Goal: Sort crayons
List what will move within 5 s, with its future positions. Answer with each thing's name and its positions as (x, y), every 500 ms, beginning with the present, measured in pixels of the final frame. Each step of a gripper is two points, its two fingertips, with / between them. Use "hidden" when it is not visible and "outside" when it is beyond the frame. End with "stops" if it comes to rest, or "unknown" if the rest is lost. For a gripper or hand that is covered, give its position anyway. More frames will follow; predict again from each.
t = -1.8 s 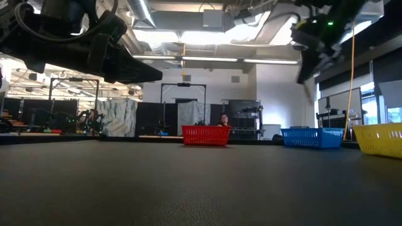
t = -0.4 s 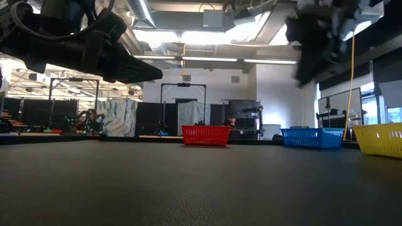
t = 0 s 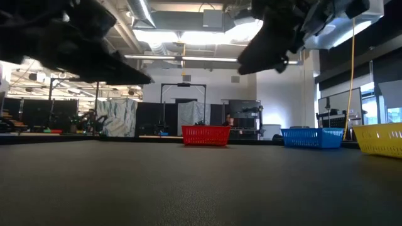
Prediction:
blue crayon: hidden hidden hidden hidden hidden hidden hidden hidden (150, 33) (156, 39) (157, 39)
left gripper: (151, 78)/(150, 82) (79, 44)/(65, 68) outside outside outside outside outside outside (155, 31)/(154, 37) (161, 36)/(160, 42) (159, 39)/(158, 45)
right gripper: (239, 72)/(239, 60) (200, 79)/(200, 63) (122, 65)/(108, 38) (128, 53)/(114, 18) (133, 40)/(121, 2) (134, 26)/(130, 1) (137, 26)/(134, 6) (140, 26)/(139, 12) (151, 37)/(151, 26) (159, 46)/(159, 37) (160, 30)/(154, 19)

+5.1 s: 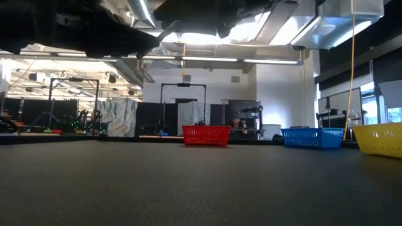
blue crayon: (158, 39) (202, 51) (247, 64) (285, 88) (305, 120) hidden hidden hidden hidden hidden hidden
left gripper: (159, 40)/(158, 45) (161, 45)/(160, 50) (163, 51)/(162, 55) (167, 59)/(167, 63) (172, 67)/(171, 72) (159, 70)/(158, 74) (127, 68)/(126, 72) (107, 74)/(106, 79) (99, 65)/(97, 69) (98, 59)/(97, 63) (103, 55)/(103, 59)
right gripper: (160, 25)/(153, 14) (203, 41)/(200, 34) (246, 57)/(247, 54) (284, 83)/(287, 82) (302, 115)/(305, 114) (286, 101)/(282, 99) (279, 86)/(277, 83) (295, 86)/(294, 83) (306, 80)/(304, 76) stops

